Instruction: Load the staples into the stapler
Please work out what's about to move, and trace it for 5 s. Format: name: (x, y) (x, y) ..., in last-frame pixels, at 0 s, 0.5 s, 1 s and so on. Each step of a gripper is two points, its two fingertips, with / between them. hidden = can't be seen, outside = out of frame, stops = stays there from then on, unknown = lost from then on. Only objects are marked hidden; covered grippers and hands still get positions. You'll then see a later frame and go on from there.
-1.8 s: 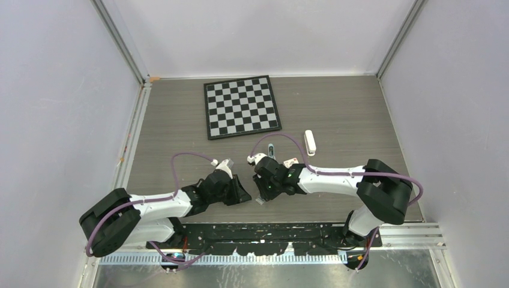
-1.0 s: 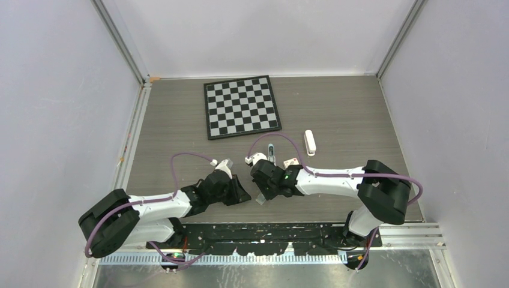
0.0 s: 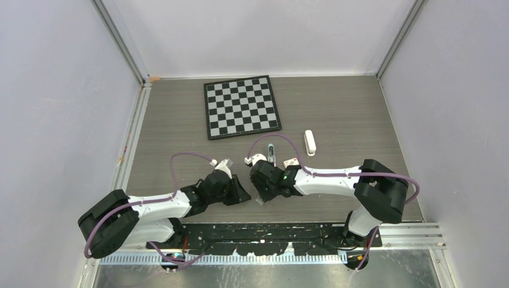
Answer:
robot's left gripper: (247, 197)/(250, 196) (246, 196)/(249, 196) (239, 180)/(243, 179) (231, 172)/(235, 170) (229, 177)/(233, 175) (227, 179)/(231, 177) (227, 179)/(231, 177) (227, 178)/(231, 177) (227, 179)/(232, 177) (238, 166)/(244, 163) (248, 155)/(250, 153)
robot's right gripper: (262, 196)/(266, 193) (263, 196)/(266, 193) (262, 191)/(265, 189) (274, 175)/(278, 174) (301, 178)/(305, 177) (281, 178)/(287, 175) (289, 181)/(295, 180) (288, 185)/(294, 184) (289, 185)/(292, 185) (275, 175)/(277, 175) (259, 167)/(261, 166)

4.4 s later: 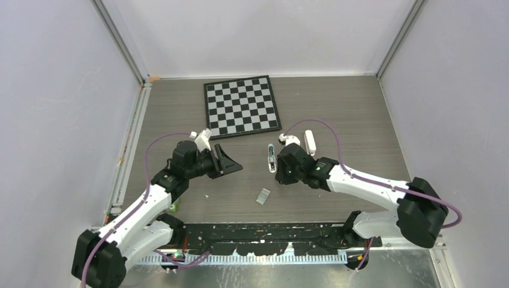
short silver staple strip: hidden (260, 162) (254, 161) (253, 161) (252, 161) (252, 162) (252, 163) (251, 164) (248, 166) (244, 168) (243, 170)
robot's left gripper: (235, 169)/(241, 166) (247, 155)/(250, 153) (252, 153)/(252, 153) (253, 154)/(253, 154) (253, 154)/(252, 155) (252, 156)/(252, 156) (253, 156)/(252, 156) (252, 155)/(252, 155) (247, 157)/(248, 157) (243, 160)/(245, 159) (241, 165)/(243, 165)
robot's right gripper: (277, 177)/(280, 177) (260, 167)/(262, 166) (254, 165)/(256, 164) (253, 164)/(254, 163) (253, 164)/(254, 163) (253, 164)/(254, 164) (252, 164)/(253, 164) (252, 166)/(255, 164) (268, 167)/(274, 166) (282, 166)/(286, 166) (279, 163)/(282, 163)

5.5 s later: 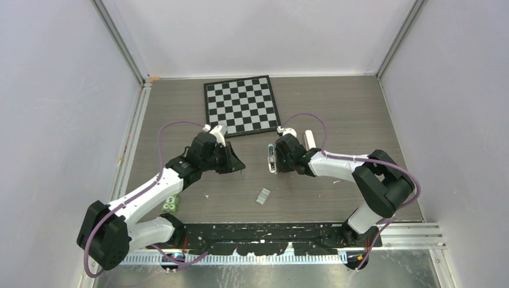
robot's left gripper: (242, 166)/(244, 166) (246, 166)/(248, 166) (262, 160)/(265, 161) (266, 160)/(268, 162) stops
robot's right gripper: (277, 166)/(281, 166) (272, 167)/(275, 166) (280, 159)/(290, 158) (298, 155)/(321, 156) (306, 156)/(329, 157) stops

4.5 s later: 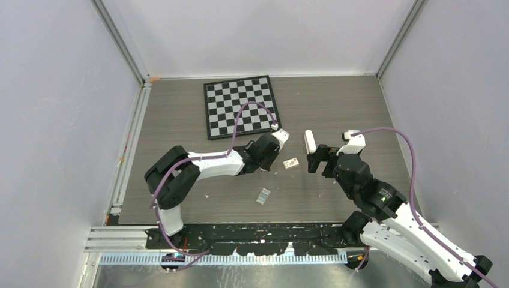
robot's left gripper: (268, 158)/(270, 159) (268, 158)/(270, 160) (268, 158)/(270, 160) (268, 158)/(271, 161) (267, 157)/(273, 162) (264, 154)/(272, 159) (261, 154)/(269, 158) (263, 158)/(269, 161) (262, 153)/(268, 155) (257, 162)/(263, 163) (260, 164)/(264, 165)
robot's right gripper: (308, 156)/(332, 157) (308, 156)/(332, 157) (308, 156)/(332, 157) (308, 156)/(332, 157) (308, 156)/(332, 157) (307, 157)/(330, 158) (297, 157)/(321, 157) (293, 150)/(314, 151) (292, 144)/(306, 146) (280, 141)/(295, 143) (279, 148)/(287, 149)

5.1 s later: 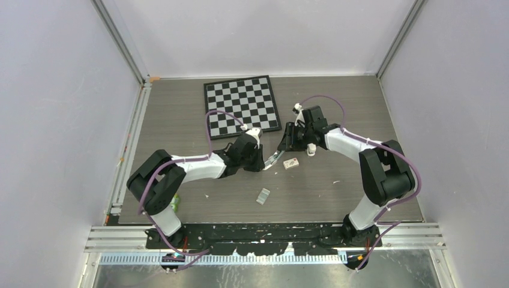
robot's right gripper: (279, 149)/(285, 150) (276, 150)/(284, 151) (274, 153)/(280, 153) (269, 159)/(275, 159) (274, 152)/(280, 152) (280, 146)/(287, 147) (277, 148)/(282, 149) (274, 151)/(278, 151) (267, 156)/(273, 156) (270, 160)/(275, 160) (271, 158)/(275, 158)

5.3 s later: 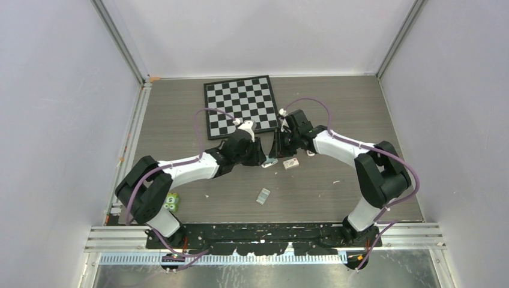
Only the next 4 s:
robot's right gripper: (270, 157)/(274, 157) (268, 155)/(273, 155) (268, 154)/(272, 154) (271, 155)/(275, 155) (272, 156)/(277, 156) (272, 156)/(277, 156) (269, 161)/(274, 161) (271, 164)/(276, 164) (273, 154)/(287, 154)

